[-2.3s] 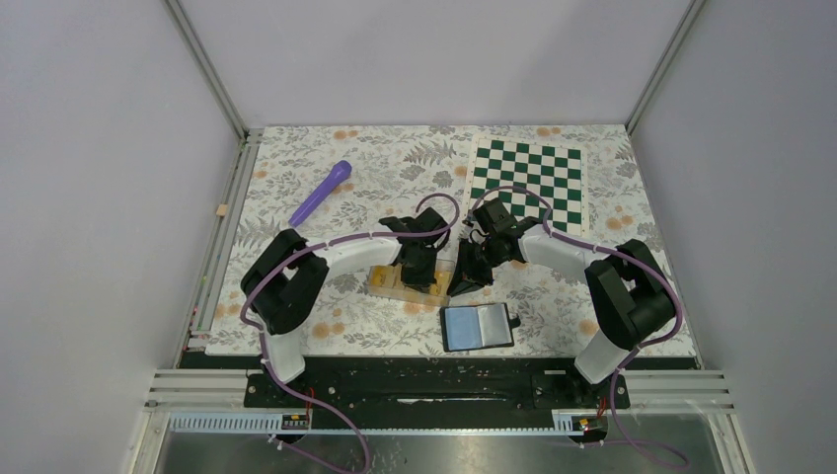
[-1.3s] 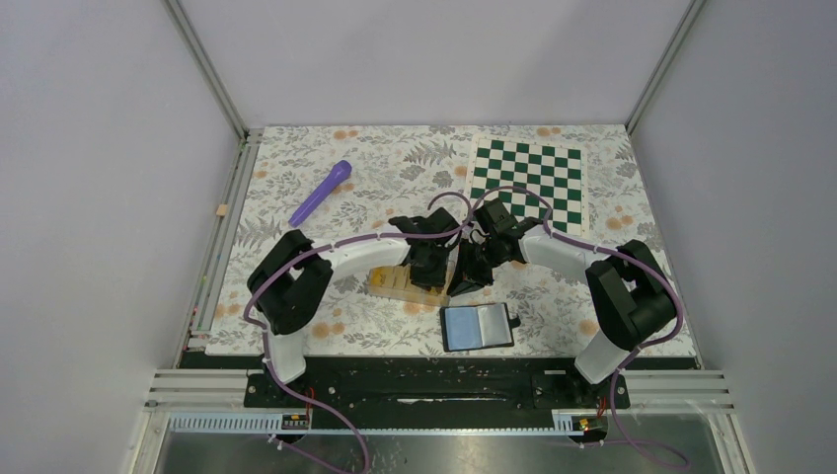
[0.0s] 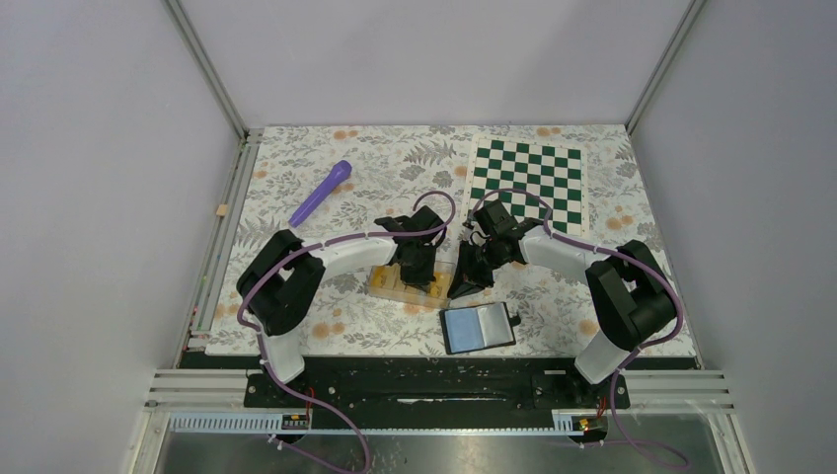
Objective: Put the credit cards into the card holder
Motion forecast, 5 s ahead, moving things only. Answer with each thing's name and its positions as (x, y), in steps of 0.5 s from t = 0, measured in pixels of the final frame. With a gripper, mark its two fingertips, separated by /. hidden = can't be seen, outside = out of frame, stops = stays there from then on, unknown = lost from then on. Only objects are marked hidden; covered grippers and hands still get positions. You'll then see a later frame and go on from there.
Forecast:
clear plastic card box: (411, 282) (411, 282) (411, 282) (412, 282) (412, 282) (412, 282) (412, 282) (412, 281) (413, 280) (419, 266) (423, 254)
orange credit card: (424, 283) (426, 283) (430, 283) (436, 278) (432, 255) (443, 265) (445, 269) (448, 274) (479, 285) (490, 299) (492, 309)
robot's left gripper: (429, 289)/(430, 289) (430, 287)/(431, 287) (443, 286)/(445, 286) (438, 284)/(439, 284) (425, 250)/(426, 250) (436, 271)/(436, 271) (437, 274)/(437, 273) (433, 281)/(439, 276) (411, 313)/(419, 311) (421, 305)/(430, 304) (439, 288)/(449, 287)
robot's right gripper: (449, 296)/(450, 296) (449, 296)/(450, 296) (449, 296)/(450, 296) (451, 294)/(458, 296) (459, 263)/(478, 267) (457, 272)/(462, 278) (452, 266)/(453, 272) (449, 274)/(449, 274) (480, 288)/(480, 288) (496, 304)/(496, 304) (496, 312)/(496, 312)

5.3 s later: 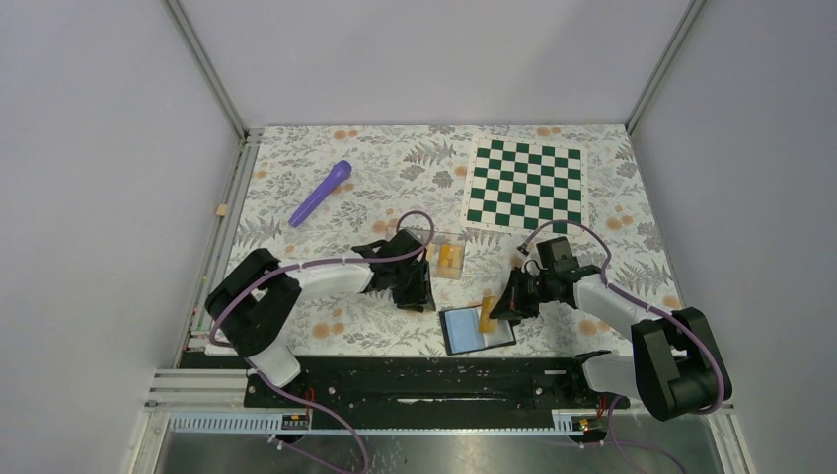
orange credit card: (489, 313) (483, 311) (480, 317) (482, 328) (481, 331) stops
robot's left gripper: (424, 309)/(434, 307) (431, 328)/(439, 326) (440, 327)/(444, 326) stops
robot's right gripper: (491, 315)/(491, 315) (486, 312)/(486, 312) (481, 320)/(481, 320) (484, 329)/(484, 329) (483, 333)/(483, 333) stops

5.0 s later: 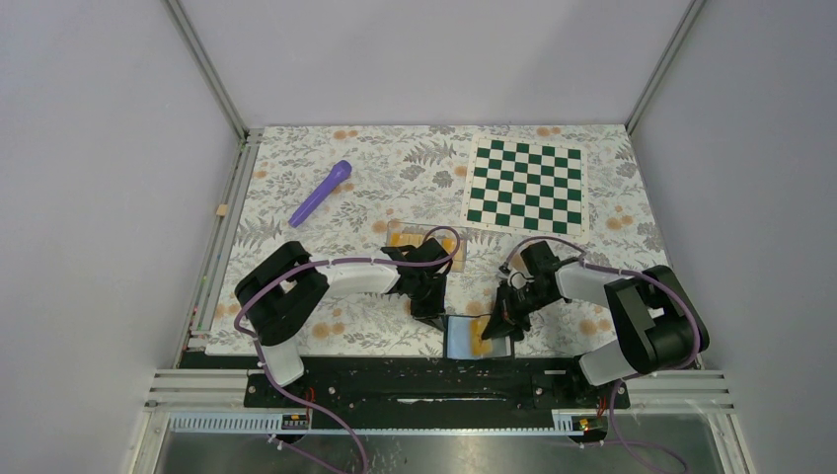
black card holder with blue sleeves: (479, 336) (479, 336) (479, 336) (479, 336) (479, 336) (479, 336) (472, 336) (464, 335) (456, 334) stops
orange credit card: (480, 336) (479, 336) (479, 336) (479, 336) (480, 336) (481, 337) (471, 336) (458, 334) (444, 331) stops
robot's left gripper: (444, 328)/(444, 328) (444, 328)/(444, 328) (444, 328)/(444, 328) (444, 328)/(444, 328) (444, 328)/(444, 328) (444, 328)/(444, 328) (444, 328)/(444, 328) (422, 325)/(432, 325) (420, 324)/(434, 322) (434, 325)/(448, 323) (428, 321)/(442, 320)
robot's right gripper: (483, 338)/(483, 338) (481, 338)/(482, 339) (480, 339)/(485, 340) (466, 334)/(478, 337) (462, 332)/(484, 336) (472, 335)/(496, 338) (461, 335)/(478, 338) (445, 333)/(461, 338) (447, 328)/(460, 330) (467, 344)/(468, 345) (468, 346)/(468, 346)

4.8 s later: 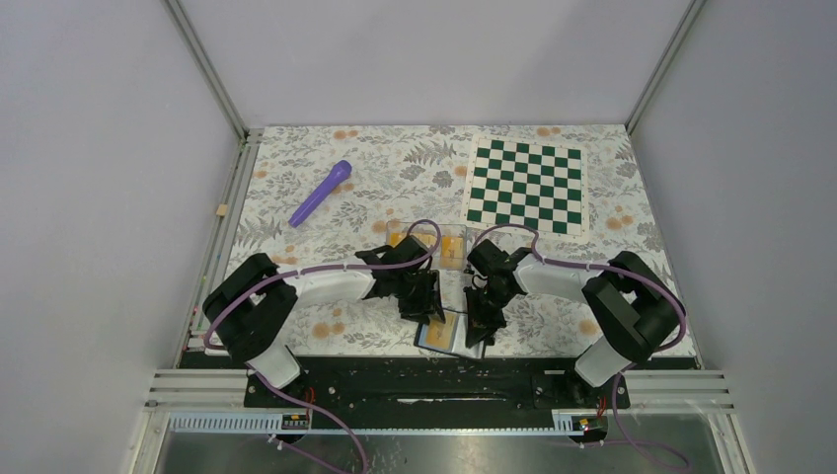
robot's left gripper: (429, 321)/(443, 319) (426, 321)/(441, 321) (425, 323)/(437, 323) (433, 320)/(445, 321) (434, 317)/(448, 320) (444, 319)/(452, 321) (443, 320)/(444, 321) (437, 319)/(445, 320) (465, 329)/(475, 329) (452, 268)/(461, 264) (434, 220)/(445, 215)
robot's right gripper: (468, 345)/(468, 345) (467, 345)/(467, 345) (466, 345)/(466, 345) (466, 345)/(466, 345) (466, 345)/(466, 345) (466, 345)/(466, 345) (465, 342)/(465, 342) (471, 332)/(471, 332) (486, 310)/(486, 310) (479, 286)/(481, 286) (454, 241)/(467, 245)

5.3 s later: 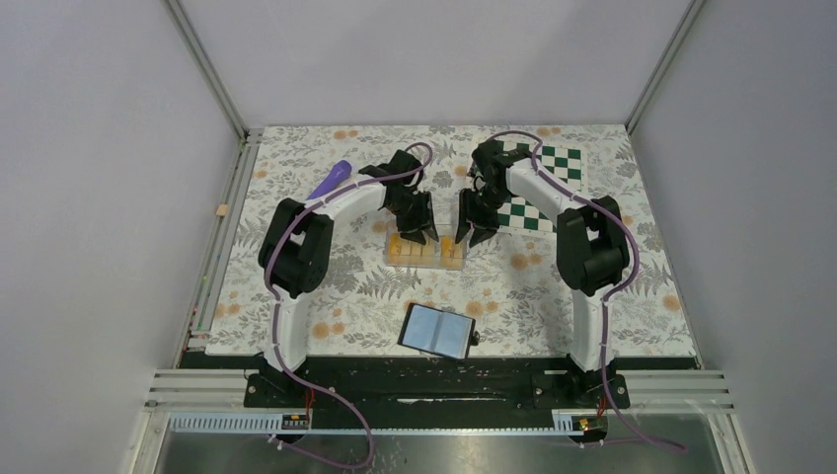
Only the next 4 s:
robot's left gripper: (426, 242)/(437, 239) (432, 249)/(443, 246) (439, 256)/(446, 255) (442, 258)/(442, 258) (450, 255)/(451, 255) (442, 255)/(448, 254) (437, 261)/(440, 261) stops
robot's right gripper: (458, 242)/(470, 245) (463, 253)/(467, 254) (461, 259)/(463, 260) stops

